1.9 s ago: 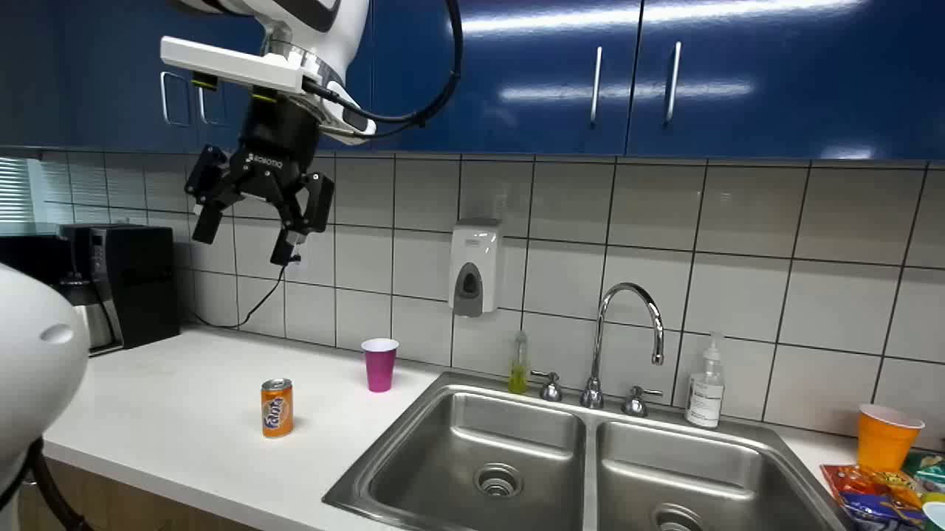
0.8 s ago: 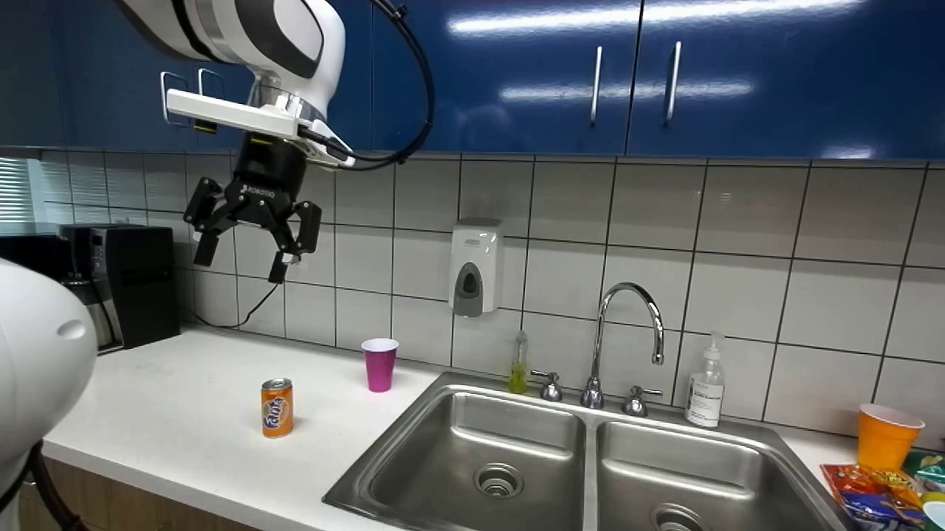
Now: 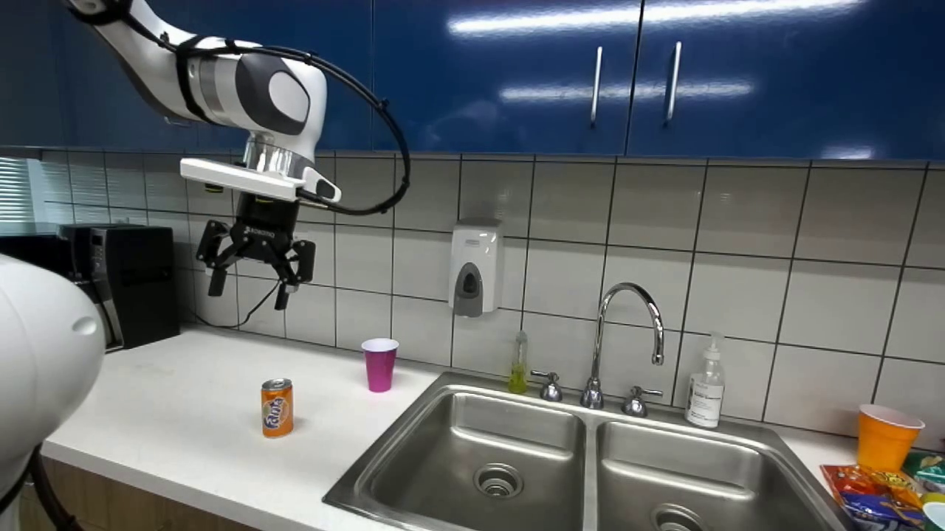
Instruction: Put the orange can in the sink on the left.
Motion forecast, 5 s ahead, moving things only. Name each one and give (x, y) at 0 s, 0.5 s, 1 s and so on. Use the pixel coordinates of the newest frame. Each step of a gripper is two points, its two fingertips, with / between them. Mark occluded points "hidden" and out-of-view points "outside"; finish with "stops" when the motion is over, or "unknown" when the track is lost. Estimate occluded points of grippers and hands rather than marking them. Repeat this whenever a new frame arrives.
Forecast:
gripper: (280, 309)/(218, 297) (289, 327)/(231, 317) (283, 347)/(226, 340) (282, 362)/(228, 356) (279, 372)/(226, 367) (273, 377)/(222, 372) (267, 381)/(216, 375) (270, 387)/(220, 383) (280, 390)/(231, 387) (286, 395)/(238, 392) (290, 397)/(242, 394)

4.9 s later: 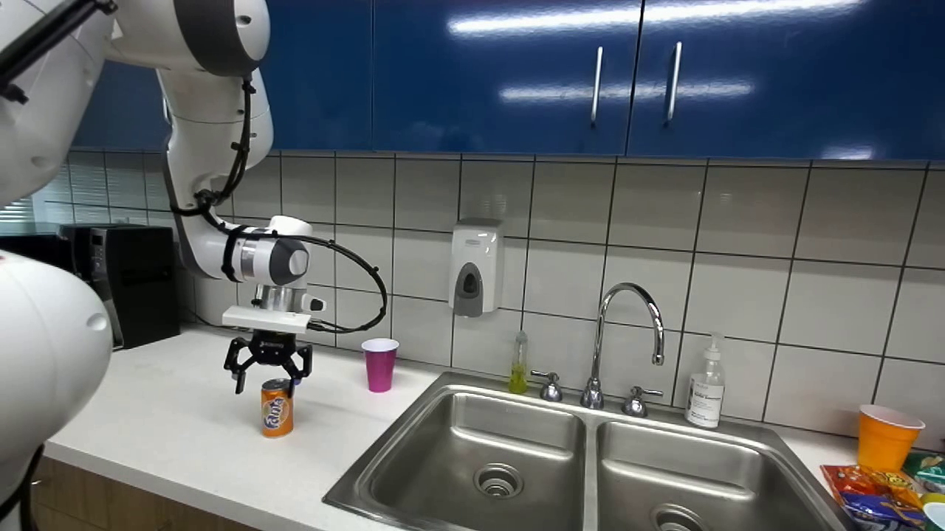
orange Fanta can: (278, 409) (278, 409) (277, 409) (276, 409) (277, 407) (280, 394) (284, 382) (291, 381) (307, 382) (332, 386) (358, 393)
gripper: (289, 396)/(242, 394) (291, 400)/(244, 397) (295, 400)/(249, 397) (292, 401)/(262, 399) (293, 401)/(262, 399) (295, 388)/(265, 386) (297, 375)/(267, 373) (304, 373)/(274, 372) (319, 376)/(289, 374) (345, 382)/(315, 378) (375, 384)/(346, 378)

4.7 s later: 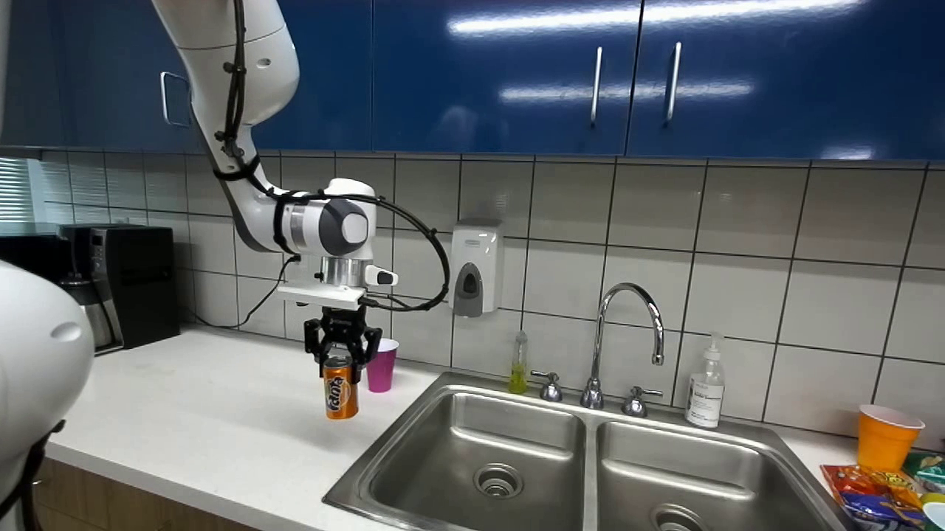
orange Fanta can: (341, 388) (366, 395) (391, 402) (402, 407) (411, 412) (416, 429) (421, 442) (424, 453) (426, 467) (427, 479) (427, 485)
gripper: (355, 382)/(325, 378) (384, 386)/(354, 380) (407, 396)/(378, 388) (423, 401)/(395, 391) (425, 409)/(398, 397) (429, 428)/(402, 416) (437, 437)/(410, 426) (438, 452)/(412, 441) (440, 468)/(415, 456) (440, 478)/(416, 465) (440, 483)/(416, 471)

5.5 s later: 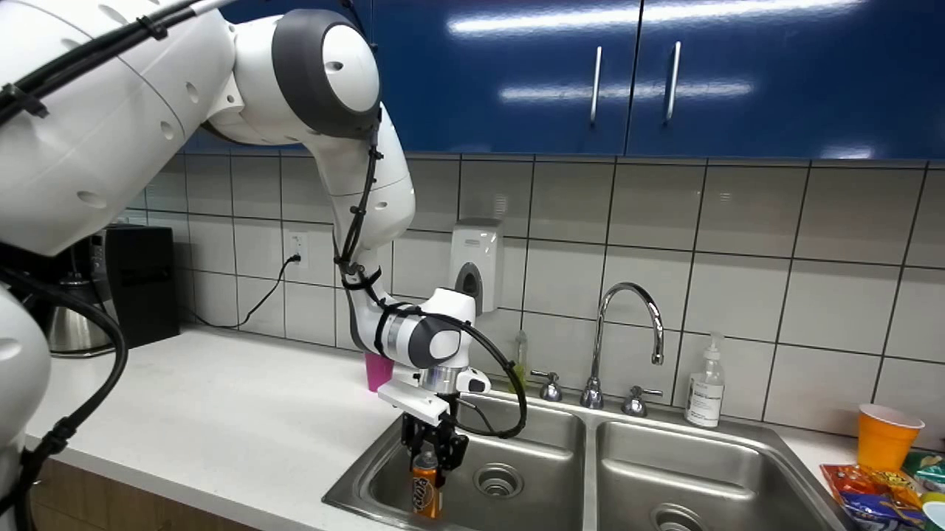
orange Fanta can: (427, 487) (427, 487) (432, 493) (437, 500) stops
gripper: (440, 486)/(415, 473) (440, 486)/(415, 473) (445, 489)/(420, 476) (450, 504)/(426, 490) (451, 508)/(426, 494) (454, 512)/(421, 492) (455, 512)/(419, 491) (458, 500)/(421, 480) (458, 486)/(419, 468) (454, 469)/(414, 453) (437, 462)/(395, 448)

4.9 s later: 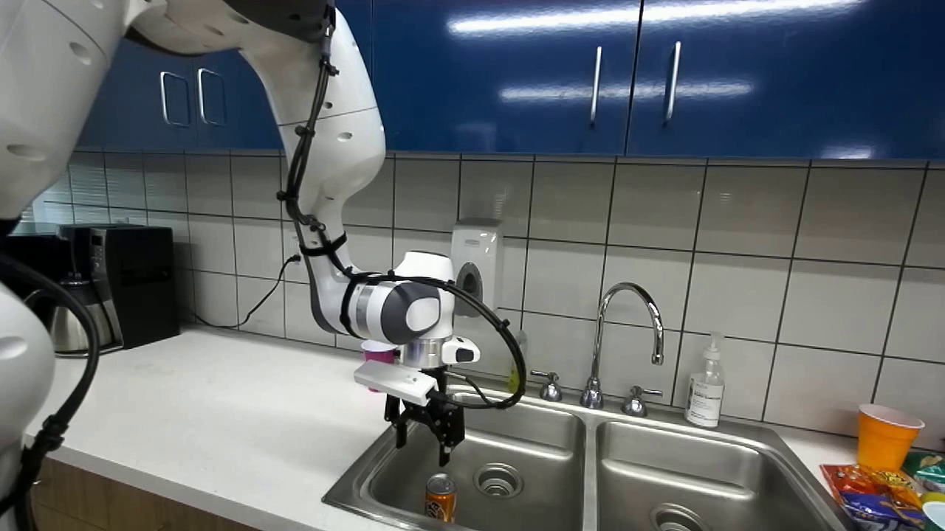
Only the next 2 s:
gripper: (444, 463)/(402, 449) (417, 454)/(371, 445) (395, 443)/(345, 440) (376, 437)/(324, 436) (369, 438)/(315, 439)

